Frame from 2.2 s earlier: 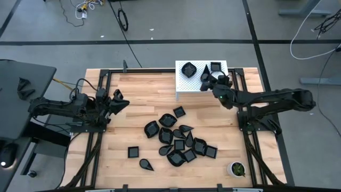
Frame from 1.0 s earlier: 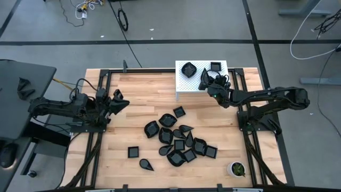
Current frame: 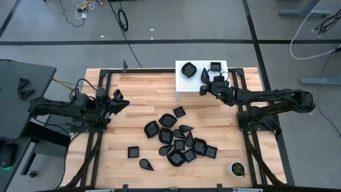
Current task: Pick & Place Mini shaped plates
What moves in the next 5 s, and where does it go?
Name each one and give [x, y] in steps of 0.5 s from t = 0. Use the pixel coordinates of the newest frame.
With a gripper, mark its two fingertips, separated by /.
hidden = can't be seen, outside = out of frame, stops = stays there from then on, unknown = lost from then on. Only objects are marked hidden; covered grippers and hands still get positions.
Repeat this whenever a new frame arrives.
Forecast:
black leaf-shaped plate: [168, 121] [168, 121] [168, 121] [168, 121] [168, 121] [168, 121] [168, 121] [168, 121] [167, 118] [161, 104] [172, 70]
robot's right gripper: [206, 81]/[206, 81] [198, 82]/[198, 82] [186, 110]/[186, 110] [175, 126]/[175, 124] [163, 119]/[164, 113] [163, 114]/[163, 109] [163, 115]/[163, 111] [165, 119]/[164, 115] [165, 118]/[165, 118] [163, 95]/[163, 95] [178, 64]/[178, 64]

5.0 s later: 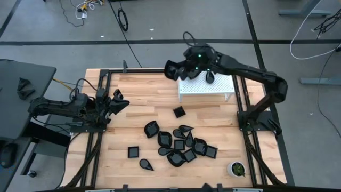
black leaf-shaped plate: [172, 70] [190, 68] [192, 69] stops
robot's right gripper: [178, 64]/[178, 64] [196, 63]/[196, 63] [200, 65]/[201, 65] [194, 72]/[199, 69] [214, 84]/[218, 82] [210, 82]/[210, 82] [213, 78]/[214, 78] [217, 67]/[218, 67] [221, 71]/[221, 71] [220, 69]/[220, 69] [208, 68]/[208, 68]

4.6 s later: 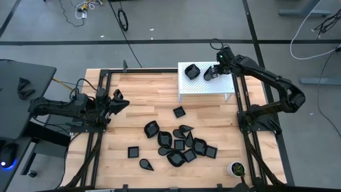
black leaf-shaped plate: [199, 147] [199, 147] [199, 147] [199, 147] [199, 146] [195, 134] [189, 89] [192, 68] [191, 71] stops
robot's right gripper: [219, 68]/[219, 68] [200, 73]/[200, 73] [187, 120]/[187, 119] [201, 144]/[203, 140] [201, 143]/[202, 140] [198, 135]/[199, 135] [197, 78]/[197, 78] [197, 68]/[197, 68] [198, 68]/[199, 68] [196, 66]/[200, 64] [186, 111]/[187, 108]

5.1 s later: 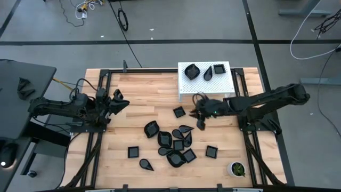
black square plate: [212, 152] [212, 152] [212, 152] [212, 152] [209, 138] [211, 116] [215, 92] [219, 68] hidden hidden hidden
robot's right gripper: [189, 115]/[190, 113] [217, 135]/[218, 131] [212, 147]/[213, 143] [212, 150]/[212, 146] [212, 142]/[212, 141] [212, 72]/[212, 72] [223, 64]/[223, 64] [223, 65]/[223, 65] [222, 64]/[225, 64] [215, 66]/[219, 65] [200, 83]/[202, 80]

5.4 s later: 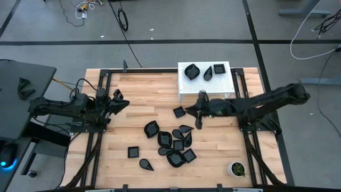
black teardrop plate: [188, 140] [188, 140] [188, 140] [188, 140] [189, 139] [194, 118] [202, 83] [205, 79] [208, 75] stops
robot's right gripper: [184, 111]/[185, 109] [181, 130]/[182, 126] [193, 145]/[197, 141] [188, 139]/[192, 137] [189, 138]/[191, 136] [192, 131]/[192, 130] [206, 76]/[206, 76] [211, 71]/[211, 71] [210, 70]/[213, 70] [206, 77]/[208, 76] [209, 76]/[210, 76]

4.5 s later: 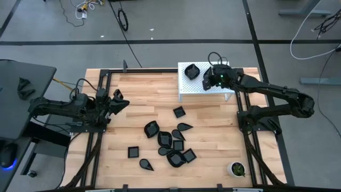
robot's right gripper: [206, 77]/[208, 76] [209, 76]/[210, 76] [204, 73]/[204, 72] [186, 103]/[186, 103] [189, 126]/[190, 125] [188, 143]/[191, 141] [184, 129]/[188, 128] [184, 125]/[188, 123] stops

